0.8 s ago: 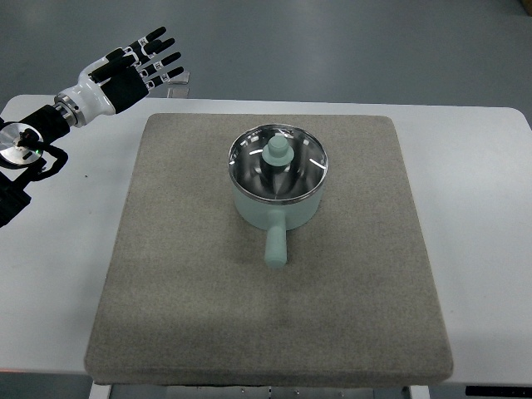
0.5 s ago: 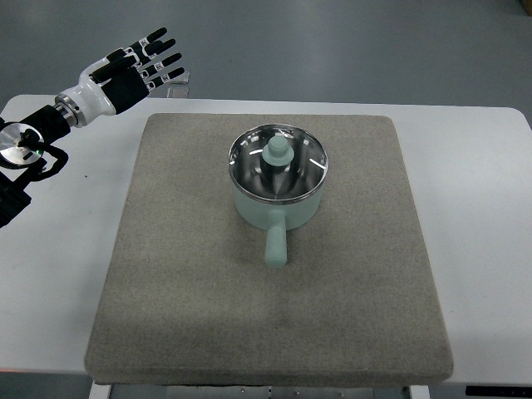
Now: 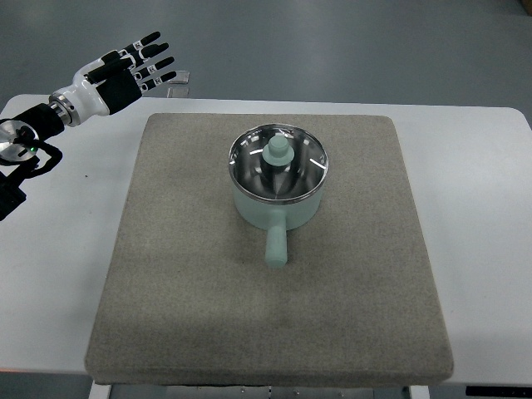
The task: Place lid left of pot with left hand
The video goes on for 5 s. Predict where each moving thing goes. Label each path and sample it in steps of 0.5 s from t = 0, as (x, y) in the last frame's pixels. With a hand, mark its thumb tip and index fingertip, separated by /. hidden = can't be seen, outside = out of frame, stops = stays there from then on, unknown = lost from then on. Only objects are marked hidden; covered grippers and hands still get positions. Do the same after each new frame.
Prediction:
left black and white robot hand: (130, 62)/(159, 34) (169, 67)/(180, 29) (203, 89)/(217, 37) (227, 126)/(271, 66) (242, 146)/(305, 99) (249, 155)/(314, 116) (252, 162)/(317, 127) (255, 162)/(311, 134) (258, 160)/(302, 140) (263, 156)/(293, 146) (266, 153)/(289, 148)

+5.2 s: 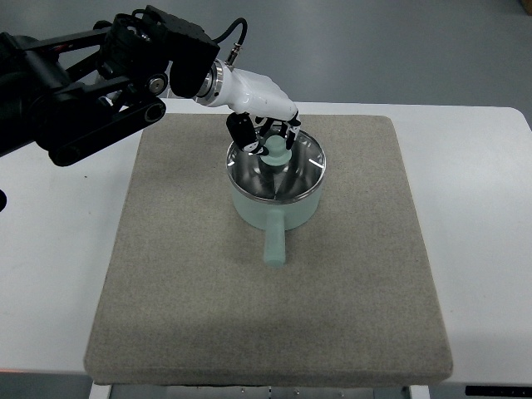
glass lid with mint knob: (276, 162) (279, 154) (243, 132) (178, 122) (173, 144) (168, 166) (165, 179) stops
left black and white robot hand: (267, 153)/(288, 148) (269, 145)/(291, 139) (234, 122)/(255, 114) (167, 112)/(188, 101) (162, 133)/(183, 120) (156, 155)/(178, 139) (157, 161)/(176, 130) (165, 145)/(179, 79) (177, 91)/(172, 41) (170, 69)/(171, 32) (142, 59)/(164, 28)

